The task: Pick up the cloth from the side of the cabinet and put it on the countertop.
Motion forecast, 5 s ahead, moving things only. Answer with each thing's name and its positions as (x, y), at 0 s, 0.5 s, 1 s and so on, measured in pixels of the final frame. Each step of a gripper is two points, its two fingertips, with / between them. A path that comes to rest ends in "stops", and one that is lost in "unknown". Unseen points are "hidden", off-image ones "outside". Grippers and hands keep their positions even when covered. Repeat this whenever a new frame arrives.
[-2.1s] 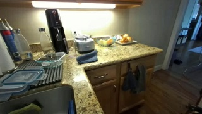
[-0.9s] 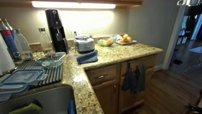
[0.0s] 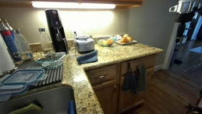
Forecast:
gripper: (178, 37)/(177, 42) (166, 51)/(163, 55) (159, 59)/(156, 63) (157, 60)/(154, 64) (148, 66)/(146, 71) (145, 69)/(142, 73) (143, 72)/(141, 77) (139, 73)/(137, 78) (138, 73)/(136, 78) (136, 72)/(133, 77) (133, 69)/(130, 74)

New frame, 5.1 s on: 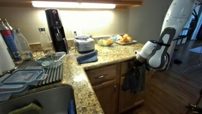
dark blue cloth pot holder: (130, 81) (130, 81) (130, 81) (130, 80) (131, 82) (134, 81) (134, 79) (136, 78) (137, 73) (138, 66) (137, 58)
gripper: (133, 69)/(130, 74) (134, 72)/(131, 77) (133, 74)/(131, 78) (131, 75)/(130, 76) (133, 78)/(132, 78) (134, 77)/(134, 77) (134, 74)/(133, 75) (136, 75)/(136, 75) (137, 68)/(137, 68) (138, 60)/(138, 61) (136, 52)/(136, 53)

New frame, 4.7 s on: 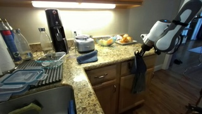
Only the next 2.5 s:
dark blue cloth pot holder: (139, 63) (136, 56) (133, 51) (130, 50) (129, 50) (129, 52)
gripper: (138, 58)/(138, 58) (135, 49)/(134, 50) (131, 44)/(131, 44) (129, 44)/(129, 44) (128, 45)/(128, 45) (129, 43)/(127, 46)

